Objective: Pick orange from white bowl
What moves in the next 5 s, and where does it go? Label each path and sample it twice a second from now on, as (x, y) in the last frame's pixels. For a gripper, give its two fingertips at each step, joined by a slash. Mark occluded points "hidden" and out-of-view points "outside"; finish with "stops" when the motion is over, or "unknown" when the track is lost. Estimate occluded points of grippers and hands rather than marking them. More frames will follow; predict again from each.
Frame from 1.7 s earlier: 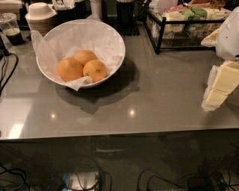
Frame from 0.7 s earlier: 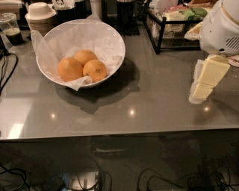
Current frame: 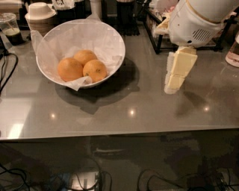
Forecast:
robot gripper with cream fingers: (169, 91)/(156, 32) (154, 86)/(138, 29) (140, 80)/(122, 25) (126, 74)/(107, 20) (109, 65)/(90, 12) (107, 64)/(88, 11) (100, 64)/(79, 12) (92, 65)/(70, 18) (92, 70)/(74, 25) (93, 73)/(79, 29) (94, 74)/(84, 30)

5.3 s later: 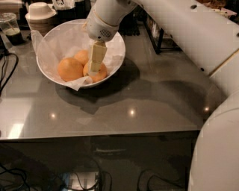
robot gripper with cream fingers: (92, 74)/(83, 30) (90, 71)/(82, 39) (87, 66)/(83, 47) (91, 71)/(83, 39) (95, 70)/(86, 35) (95, 73)/(87, 39) (94, 76)/(87, 43) (94, 79)/(88, 46) (95, 80)/(89, 48) (97, 81)/(91, 49) (97, 81)/(92, 50)

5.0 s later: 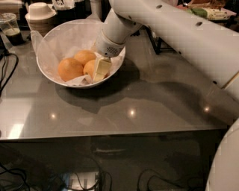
orange: (95, 70) (95, 70) (95, 70) (95, 69) (94, 66) (93, 62) (92, 58) (91, 47) (90, 44) (87, 42) (81, 46)
robot gripper with cream fingers: (97, 81)/(92, 50) (96, 81)/(92, 51) (96, 81)/(91, 51) (96, 80)/(92, 55) (95, 77)/(91, 53) (94, 73)/(90, 49) (93, 69)/(89, 45) (93, 60)/(88, 30) (92, 58)/(86, 26) (89, 58)/(82, 23) (84, 61)/(76, 25)

